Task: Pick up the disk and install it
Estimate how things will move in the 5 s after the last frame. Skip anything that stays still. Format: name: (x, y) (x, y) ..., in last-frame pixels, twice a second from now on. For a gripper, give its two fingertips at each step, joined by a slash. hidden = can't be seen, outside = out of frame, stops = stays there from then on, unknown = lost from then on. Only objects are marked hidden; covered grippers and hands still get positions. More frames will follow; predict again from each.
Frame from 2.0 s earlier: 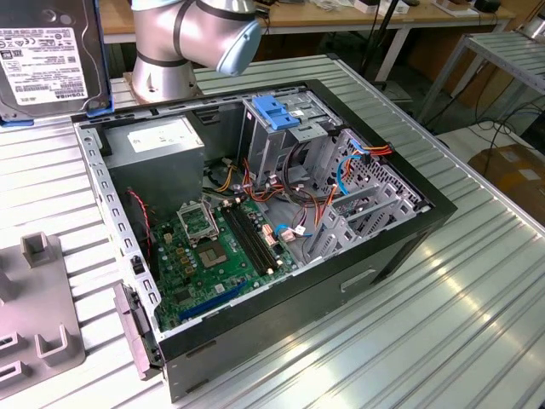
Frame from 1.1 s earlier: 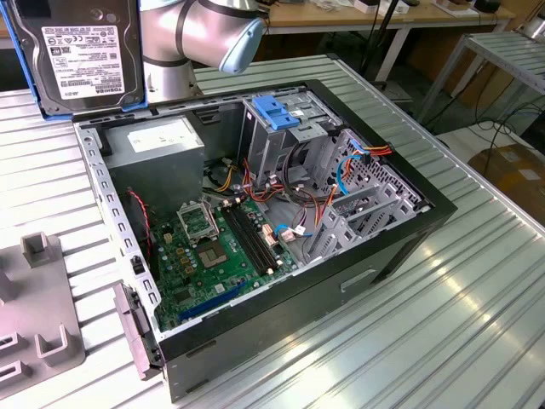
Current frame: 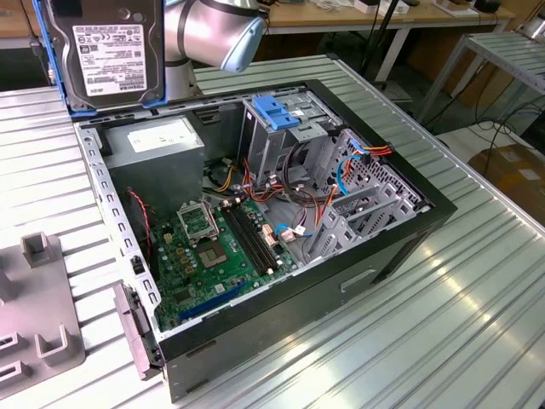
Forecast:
hard disk in blue caddy: (106, 36) (117, 35) (128, 34) (142, 33) (155, 32) (166, 32) (174, 32) (177, 33) (180, 33) (182, 34) (184, 35)
gripper: (74, 9)/(81, 24) (85, 8)/(92, 23) (98, 8)/(105, 22) (114, 7)/(122, 21) (127, 6)/(136, 20) (140, 6)/(148, 19) (147, 6)/(156, 20) (152, 7)/(161, 20) stops

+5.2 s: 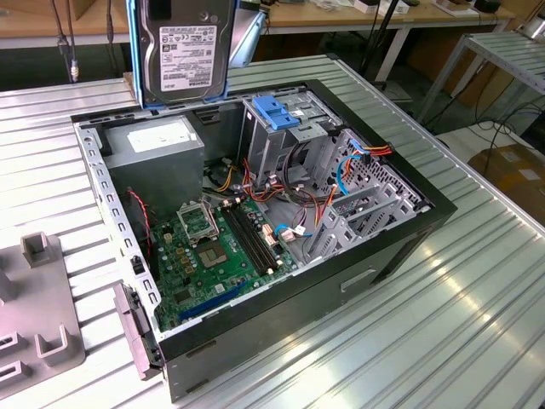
hard disk in blue caddy: (185, 35) (186, 37) (188, 40) (192, 44) (194, 48) (199, 54) (202, 59) (205, 63) (208, 66) (212, 71) (216, 74)
gripper: (155, 9)/(164, 23) (156, 11)/(165, 24) (158, 14)/(168, 27) (162, 17)/(171, 31) (164, 21)/(174, 35) (169, 26)/(179, 41) (172, 31)/(183, 46) (176, 36)/(187, 51) (178, 38)/(189, 54) (182, 43)/(193, 59) (185, 44)/(196, 61)

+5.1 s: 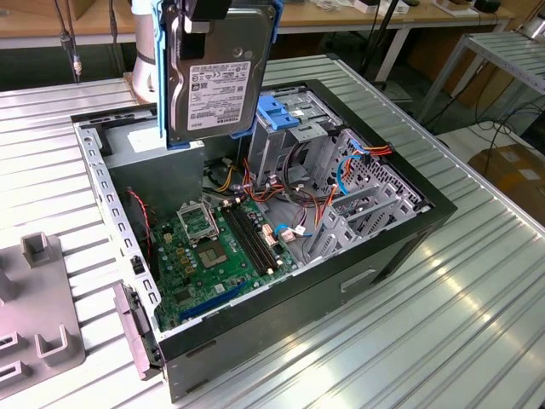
hard disk in blue caddy: (216, 74) (224, 73) (233, 72) (242, 72) (251, 71) (257, 75) (262, 80) (266, 85) (271, 90) (276, 96) (280, 99)
gripper: (186, 45)/(197, 61) (194, 44)/(206, 60) (210, 43)/(221, 58) (220, 42)/(232, 57) (226, 42)/(238, 57) (230, 45)/(243, 61) (235, 50)/(248, 66) (240, 55)/(253, 71) (244, 60)/(258, 76) (249, 65)/(263, 82) (252, 68)/(266, 85)

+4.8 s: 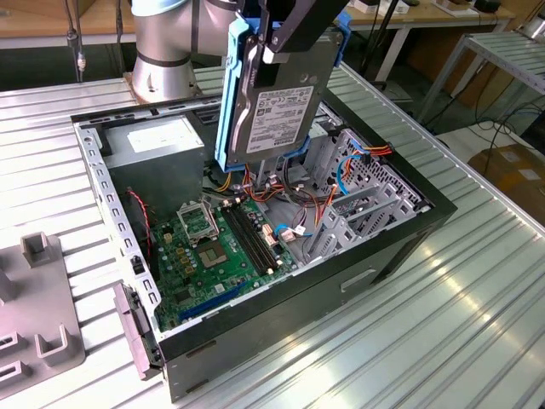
hard disk in blue caddy: (279, 99) (280, 99) (281, 100) (282, 101) (285, 104) (295, 106) (311, 107) (324, 106) (336, 106) (345, 112) (351, 119)
gripper: (251, 68)/(266, 85) (253, 69)/(267, 86) (253, 69)/(267, 86) (254, 70)/(268, 87) (257, 74)/(271, 91) (265, 77)/(280, 95) (287, 77)/(302, 94) (302, 77)/(317, 93) (316, 75)/(332, 91) (324, 82)/(340, 99) (333, 91)/(349, 108)

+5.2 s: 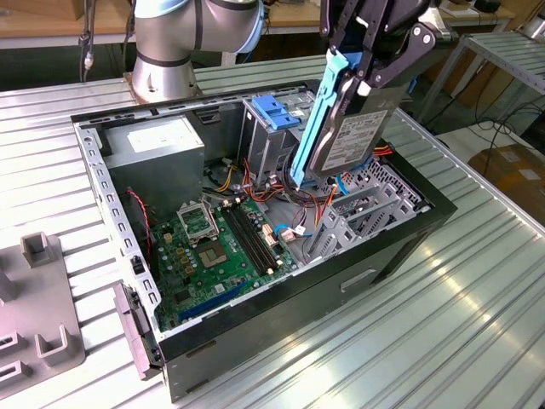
hard disk in blue caddy: (354, 122) (360, 129) (366, 132) (372, 134) (378, 133) (381, 134) (381, 137) (381, 139) (382, 143) (383, 147) (384, 151)
gripper: (335, 92)/(351, 109) (338, 97)/(354, 113) (345, 105)/(361, 122) (354, 104)/(370, 121) (362, 103)/(378, 120) (364, 106)/(381, 122) (370, 110)/(386, 126) (377, 112)/(393, 128) (381, 115)/(396, 130) (380, 119)/(396, 134) (382, 122)/(397, 137)

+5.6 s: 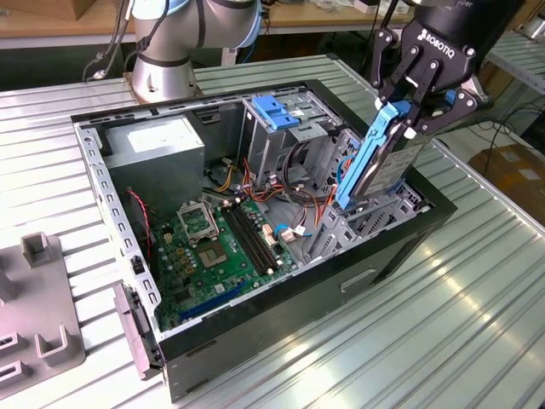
hard disk in blue caddy: (385, 156) (383, 158) (382, 161) (381, 162) (380, 164) (379, 164) (379, 165) (378, 168) (377, 170) (375, 172) (375, 174)
gripper: (380, 129)/(395, 144) (379, 131)/(394, 146) (378, 133)/(393, 148) (377, 136)/(392, 151) (376, 137)/(391, 152) (376, 138)/(390, 153) (375, 139)/(390, 154) (374, 141)/(388, 156) (373, 143)/(387, 158) (371, 146)/(385, 161) (370, 149)/(384, 164)

